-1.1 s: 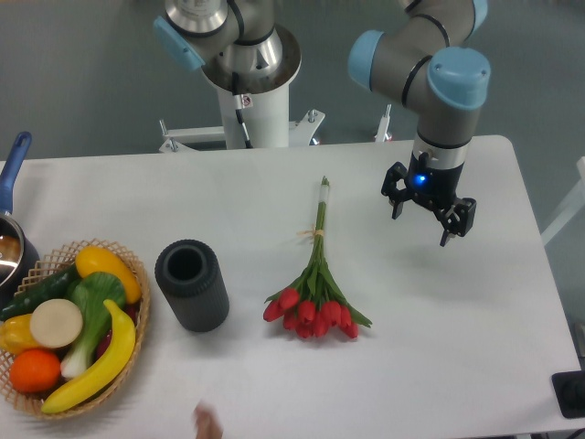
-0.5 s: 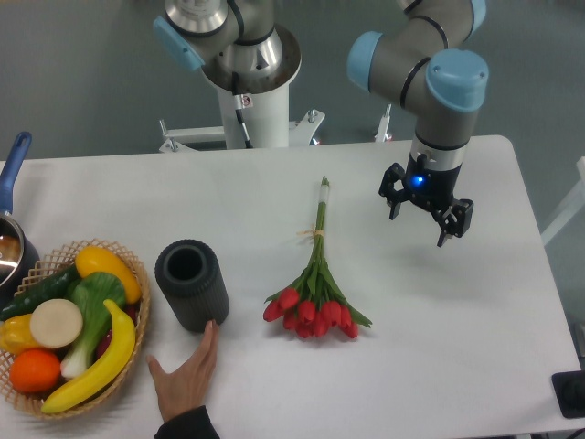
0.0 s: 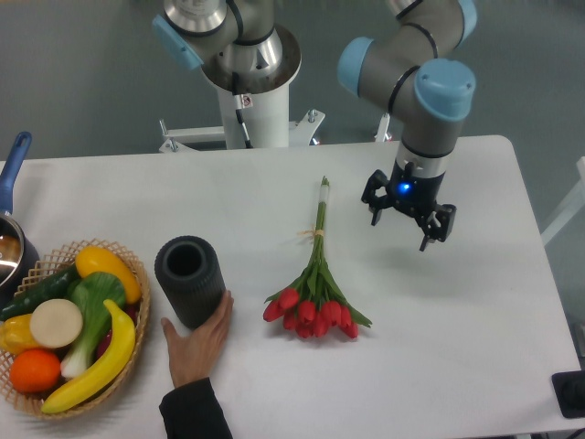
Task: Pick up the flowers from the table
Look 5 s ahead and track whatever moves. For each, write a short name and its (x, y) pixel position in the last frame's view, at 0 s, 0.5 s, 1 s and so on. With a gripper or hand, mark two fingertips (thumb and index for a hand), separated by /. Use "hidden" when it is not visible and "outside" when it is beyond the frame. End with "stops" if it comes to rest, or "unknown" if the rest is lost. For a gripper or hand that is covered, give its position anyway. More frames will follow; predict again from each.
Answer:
dark gray ribbed vase: (190, 282) (188, 312) (189, 334) stops
human hand: (164, 319)/(226, 291) (170, 343)/(227, 314) outside outside outside outside outside outside outside outside outside
gripper: (424, 245)/(380, 221) (390, 247)/(346, 227) (359, 252)/(315, 234) (339, 259)/(296, 243) (338, 270)/(295, 254) (337, 275)/(294, 258) (335, 278)/(293, 261) (327, 279)/(296, 266) (322, 277)/(300, 269) (321, 276)/(303, 269) (334, 268)/(314, 262)

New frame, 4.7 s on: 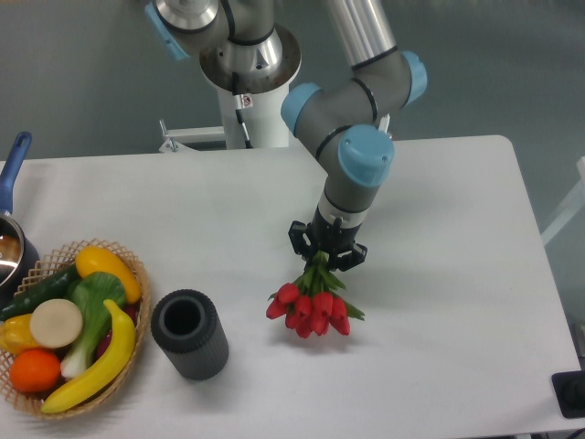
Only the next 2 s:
red tulip bouquet: (316, 282) (329, 275) (319, 269) (317, 255) (323, 243)
gripper: (323, 275)/(305, 268) (343, 264)/(322, 257) (343, 260)/(318, 252) (319, 260)/(292, 248) (332, 250)/(304, 237)

